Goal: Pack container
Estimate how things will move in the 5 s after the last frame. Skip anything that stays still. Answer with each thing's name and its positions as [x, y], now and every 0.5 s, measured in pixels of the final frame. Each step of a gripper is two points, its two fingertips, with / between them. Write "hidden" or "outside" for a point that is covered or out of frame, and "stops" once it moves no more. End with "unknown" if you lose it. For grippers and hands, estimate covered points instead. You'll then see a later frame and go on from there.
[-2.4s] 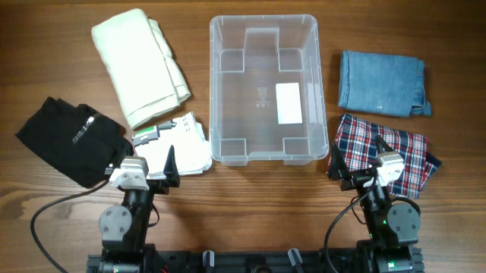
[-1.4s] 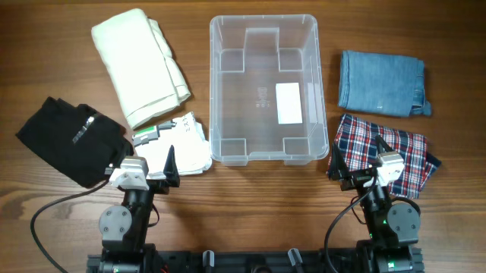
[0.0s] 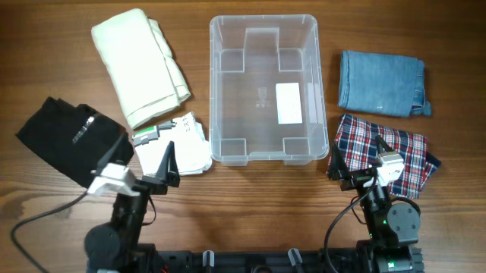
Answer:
folded cream cloth: [141, 67] [141, 67] [141, 67] [141, 67] [141, 67] [141, 67] [141, 67] [143, 67] [126, 63] [152, 44] [240, 56]
robot's left gripper: [127, 132]/[170, 140] [119, 84]/[163, 80] [101, 53]/[146, 36] [79, 66]/[119, 46] [87, 73]/[117, 51] [108, 85]/[134, 64] [115, 90]/[138, 71] [129, 79]/[130, 79] [119, 64]/[120, 63] [130, 22]/[132, 21] [241, 37]/[243, 37]

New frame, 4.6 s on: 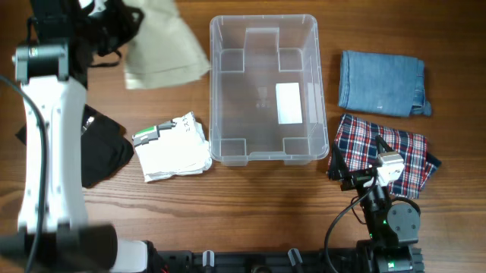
folded cream cloth: [159, 39] [260, 61] [269, 73] [269, 89] [268, 99] stops
robot's left gripper: [142, 14]/[143, 13] [256, 46]/[258, 46] [276, 61]/[278, 60] [266, 88]/[269, 87] [243, 102]/[273, 94] [235, 88]/[262, 84] [215, 99]/[215, 99] [135, 106]/[141, 102] [57, 151]/[68, 131] [51, 176]/[69, 138] [52, 172]/[72, 139]

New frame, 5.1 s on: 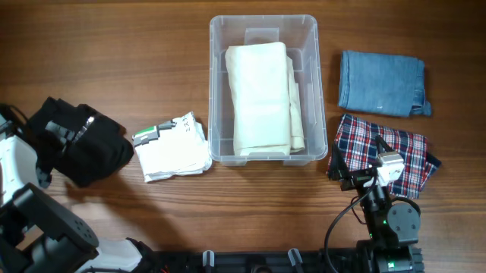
folded black garment: [77, 141] [77, 140] [78, 139] [79, 133] [131, 93] [236, 42] [262, 40] [268, 47] [260, 39] [220, 34] [256, 47]
robot's left gripper: [50, 174]/[69, 141] [61, 175]/[78, 143] [64, 170]/[78, 142] [74, 153]/[75, 152] [81, 72]/[81, 71] [223, 29]/[223, 29] [271, 47]/[272, 47] [259, 61]/[260, 61] [248, 41]/[249, 41] [203, 37]/[204, 37] [245, 50]/[246, 50]

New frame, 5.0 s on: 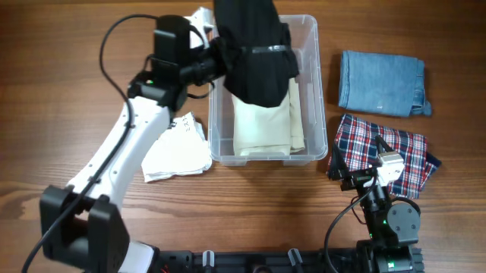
folded black garment: [256, 47] [267, 61] [269, 63] [273, 74] [273, 75] [273, 76] [272, 77] [271, 78] stops
robot's left gripper: [245, 50]/[246, 50] [257, 63]/[258, 62] [263, 66]/[263, 65] [255, 77]/[269, 69] [249, 73]/[267, 66] [243, 50]/[260, 44] [274, 50]/[274, 50] [284, 76]/[285, 76] [284, 70]/[287, 70] [206, 84]/[217, 79] [148, 132]/[179, 108]

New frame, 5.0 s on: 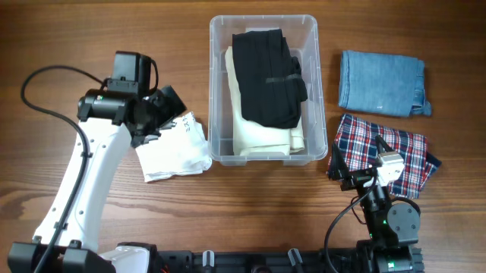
folded white printed shirt: [172, 149] [172, 149] [172, 149] [172, 149] [173, 149] [173, 150] [172, 127] [170, 89] [214, 85] [241, 97] [269, 109]
robot's left gripper: [148, 132]/[179, 108] [163, 177]/[179, 143] [178, 187]/[179, 153] [173, 184]/[175, 157] [175, 178]/[175, 158] [174, 171]/[174, 165] [171, 161]/[172, 161] [168, 90]/[168, 90] [242, 86]/[242, 86] [261, 93]/[262, 92] [270, 101]/[271, 100]

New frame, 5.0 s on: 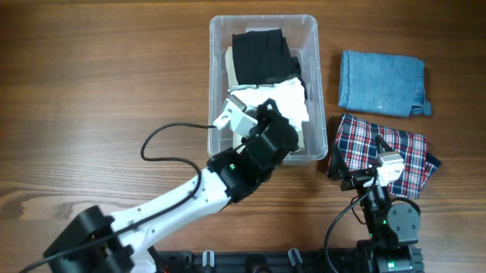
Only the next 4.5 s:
folded white printed shirt: [269, 109] [269, 111] [269, 112] [267, 121] stops
robot's left gripper: [270, 101]/[271, 100] [267, 108]/[268, 106] [280, 128]/[288, 117] [278, 133]/[283, 127] [286, 89]/[286, 89] [263, 52]/[263, 52] [276, 57]/[276, 57] [279, 79]/[279, 79] [275, 97]/[275, 97] [291, 105]/[293, 106]

